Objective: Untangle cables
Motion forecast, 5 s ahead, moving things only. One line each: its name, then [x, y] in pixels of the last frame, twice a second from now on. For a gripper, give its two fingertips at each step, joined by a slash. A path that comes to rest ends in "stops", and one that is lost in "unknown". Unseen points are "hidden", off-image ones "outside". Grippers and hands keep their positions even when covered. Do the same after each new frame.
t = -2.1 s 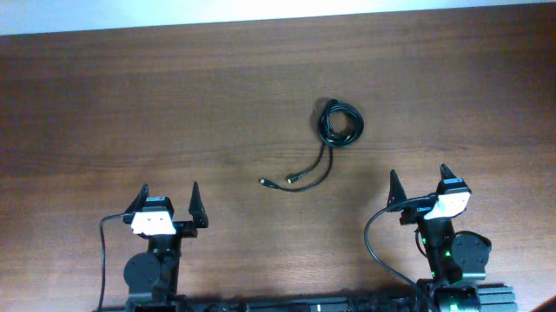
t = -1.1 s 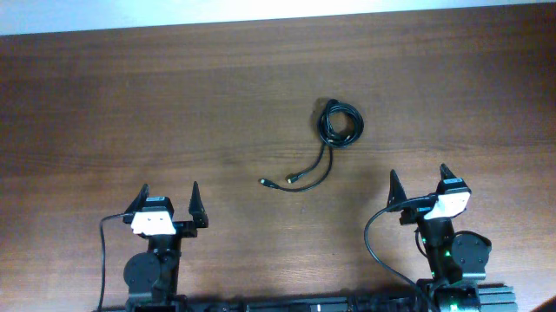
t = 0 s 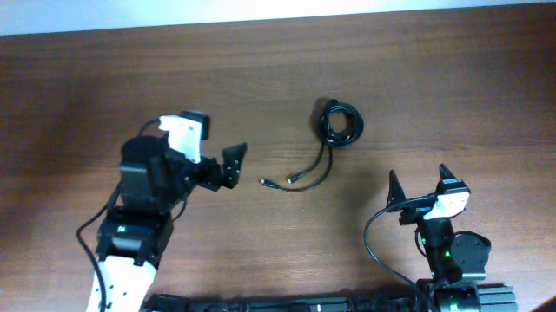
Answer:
short black cable: [334, 135] [334, 135] [335, 135] [336, 135] [260, 161] [247, 168] [247, 169] [250, 167] [253, 166] [284, 150] [308, 147]
thin black cable: [328, 142] [328, 142] [329, 142] [331, 142] [255, 166] [243, 176] [243, 177] [248, 173] [255, 169] [284, 153] [307, 150]
thick black cable with silver plugs: [340, 125] [340, 125] [341, 125] [343, 126] [266, 150] [248, 159] [247, 159] [250, 157] [254, 156] [285, 144] [306, 145]
robot's left gripper: [196, 134]/[237, 145] [282, 63]/[323, 82] [302, 114]/[323, 115] [315, 128]/[326, 127] [244, 137]/[244, 137] [209, 152]/[223, 143] [220, 154]/[228, 149] [226, 150]/[226, 150] [229, 142]/[229, 142] [262, 129]/[262, 129] [293, 137]/[293, 137]
robot's right gripper: [392, 171]/[437, 166] [393, 171]/[437, 166] [392, 171]/[437, 166] [393, 171]/[437, 166] [392, 171]/[437, 166] [393, 171]/[437, 166] [393, 171]/[437, 166] [393, 171]/[437, 166] [391, 172]/[435, 165] [362, 179]/[375, 188] [335, 165]/[348, 155]

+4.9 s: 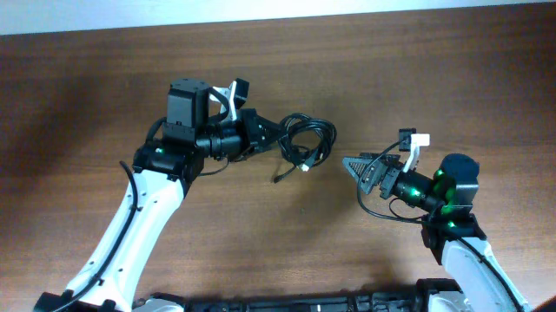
short black cable: [307, 142] [311, 162] [319, 165] [318, 168] [318, 171] [319, 177] [306, 178] [309, 180] [308, 174] [284, 162] [286, 167]
thin black cable: [305, 145] [311, 163] [320, 172] [320, 177] [320, 179] [321, 185] [314, 198] [316, 193] [313, 185] [291, 172] [294, 177]
thick black cable with silver plugs: [308, 140] [302, 156] [306, 161] [295, 161] [285, 172] [289, 179] [281, 185] [283, 182] [283, 177] [270, 172] [271, 176]
robot's left gripper: [284, 131]/[284, 131] [275, 115]/[275, 115] [254, 171]/[278, 161] [263, 175]/[263, 175] [225, 158]/[246, 148] [291, 172]/[291, 172] [282, 118]/[287, 117] [255, 143]/[272, 135] [283, 165]/[297, 160] [255, 163]/[265, 156] [277, 166]/[284, 161]
robot's right gripper: [344, 160]/[359, 157] [335, 153]/[335, 153] [341, 161]/[341, 161] [340, 166]/[340, 166] [340, 166]/[341, 166] [339, 172]/[340, 172] [331, 191]/[331, 191] [333, 183]/[333, 183] [325, 172]/[325, 172] [302, 162]/[302, 162] [302, 163]/[302, 163]

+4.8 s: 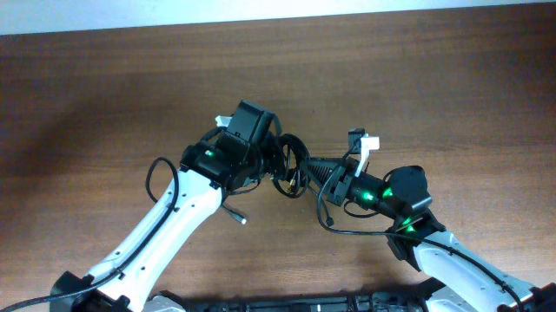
short black cable: [285, 165] [287, 172] [255, 151] [275, 162] [279, 168] [283, 171] [284, 163] [275, 173] [275, 173] [268, 169] [282, 175]
thin black cable: [295, 174] [294, 180] [254, 152] [273, 163] [278, 168] [278, 175] [276, 175] [275, 179] [275, 179] [270, 178] [284, 182]
thick black cable with silver plugs: [271, 174] [271, 179] [242, 162] [260, 169] [263, 172] [263, 174] [260, 172] [255, 177] [255, 177] [248, 174] [276, 175]
robot's left gripper: [269, 158]/[277, 153] [276, 172]/[276, 172] [229, 142]/[229, 142] [256, 142]/[256, 142] [177, 146]/[185, 133] [196, 189]/[199, 187] [223, 162]/[252, 145] [247, 145]/[262, 151] [248, 172]/[263, 164] [256, 167]/[257, 167] [272, 168]/[272, 168]
robot's right gripper: [302, 162]/[302, 162] [302, 163]/[302, 163] [296, 173]/[307, 169] [296, 175]/[296, 175] [297, 175]/[297, 175] [297, 176]/[297, 176] [296, 167]/[296, 167] [285, 178]/[286, 178] [285, 178]/[285, 178] [284, 189]/[289, 187] [307, 168]/[316, 165]

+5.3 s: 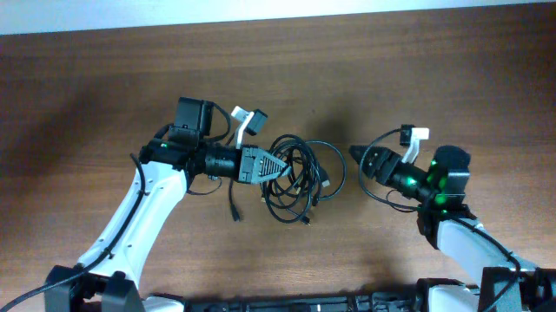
short black cable: [290, 178] [279, 168] [255, 163] [220, 163] [198, 164] [201, 165] [235, 145] [193, 134] [57, 142] [53, 91] [36, 92]
thin black cable: [291, 185] [279, 175] [256, 167] [222, 166] [194, 175] [192, 176] [235, 154] [302, 137] [381, 132] [387, 142] [387, 142]
thick black cable with silver plugs: [290, 175] [264, 172] [248, 166] [235, 164] [173, 160] [161, 159] [227, 153] [297, 151] [348, 156] [354, 162] [354, 162]
robot's left gripper: [289, 169]/[289, 169] [277, 157]/[277, 157] [262, 154]/[262, 154] [176, 152]/[183, 147] [224, 157]/[234, 155] [222, 178]/[232, 175] [259, 99]/[259, 99] [300, 100]/[300, 100] outside outside [27, 74]/[28, 74]
robot's right gripper: [350, 149]/[358, 153] [306, 165]/[315, 161] [310, 153]/[318, 146] [307, 157]/[307, 157] [322, 159]/[326, 159] [323, 165]/[327, 166] [303, 167]/[318, 168] [284, 134]/[294, 138] [425, 137]/[425, 137] [410, 143]/[419, 169] [410, 144]/[419, 169]

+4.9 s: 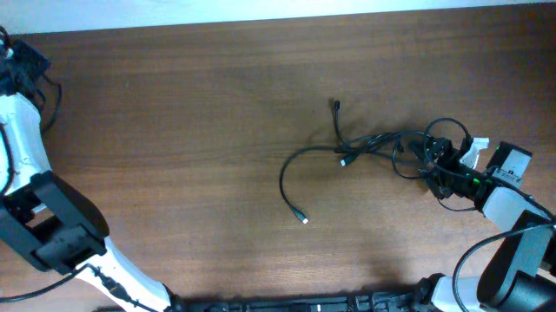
short black cable: [30, 91] [69, 100] [79, 99] [89, 98] [97, 96] stops
thin black cable: [387, 142] [387, 142] [387, 142] [387, 142] [384, 141] [370, 136] [369, 136] [294, 91] [276, 95] [194, 111] [169, 120]
thick black cable with silver plugs: [354, 162] [354, 162] [354, 162] [354, 162] [352, 161] [342, 154] [345, 154] [297, 172] [287, 175] [258, 184] [244, 188]
robot's left gripper: [22, 45]/[22, 45] [89, 84]/[119, 59] outside [48, 84]/[53, 81] [169, 72]/[199, 51] [264, 89]/[300, 98] [363, 143]/[364, 142] [296, 68]/[296, 68] [266, 55]/[266, 55] [113, 74]/[113, 74] [151, 70]/[151, 70]
robot's right gripper: [410, 144]/[419, 169] [410, 144]/[419, 169] [410, 144]/[418, 169] [410, 144]/[418, 169] [410, 144]/[418, 169] [414, 147]/[432, 161] [416, 170]/[442, 192] [346, 168]/[373, 165] [298, 160]/[298, 160] [446, 152]/[446, 152] [255, 213]/[274, 189]

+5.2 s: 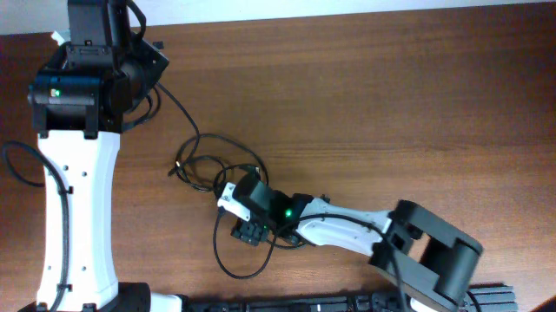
thin black cable: [174, 121] [162, 114] [14, 208] [37, 203] [40, 209] [39, 210] [39, 210] [39, 210] [39, 210] [36, 212] [35, 213]
thick black cable with silver plugs: [243, 187] [323, 152] [398, 154] [333, 157] [312, 151] [274, 122] [231, 92] [202, 87] [190, 99] stops
robot's left gripper: [150, 70]/[150, 70] [52, 77]/[52, 77] outside [41, 211]/[34, 173] [126, 112]/[154, 69] [300, 136]/[305, 133] [192, 57]/[192, 57] [169, 67]/[171, 67] [98, 100]/[135, 69] [119, 136]/[126, 116] [65, 139]/[70, 129]
robot's right gripper: [232, 227]/[245, 197] [310, 156]/[310, 156] [374, 143]/[374, 143] [305, 159]/[305, 159] [334, 110]/[378, 105] [406, 99]/[454, 105] stops

